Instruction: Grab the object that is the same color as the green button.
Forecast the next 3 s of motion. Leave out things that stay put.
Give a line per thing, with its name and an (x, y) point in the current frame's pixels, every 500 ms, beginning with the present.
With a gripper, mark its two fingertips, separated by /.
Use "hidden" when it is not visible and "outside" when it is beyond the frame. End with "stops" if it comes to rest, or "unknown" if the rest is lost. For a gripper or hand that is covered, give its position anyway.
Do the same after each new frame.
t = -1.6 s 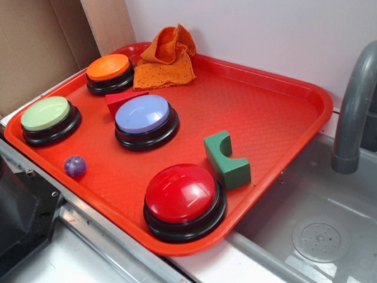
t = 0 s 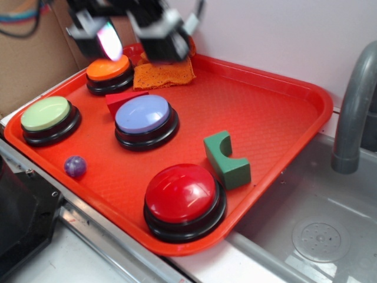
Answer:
green arch block: (226, 161) (226, 161) (227, 158) (230, 149) (221, 120) (182, 58) (128, 11)
robot's right gripper: (118, 55)/(170, 54) (157, 122)/(213, 117) (182, 149)/(233, 139) (201, 159)/(249, 147) (214, 129)/(245, 126) (177, 46)/(204, 47) outside

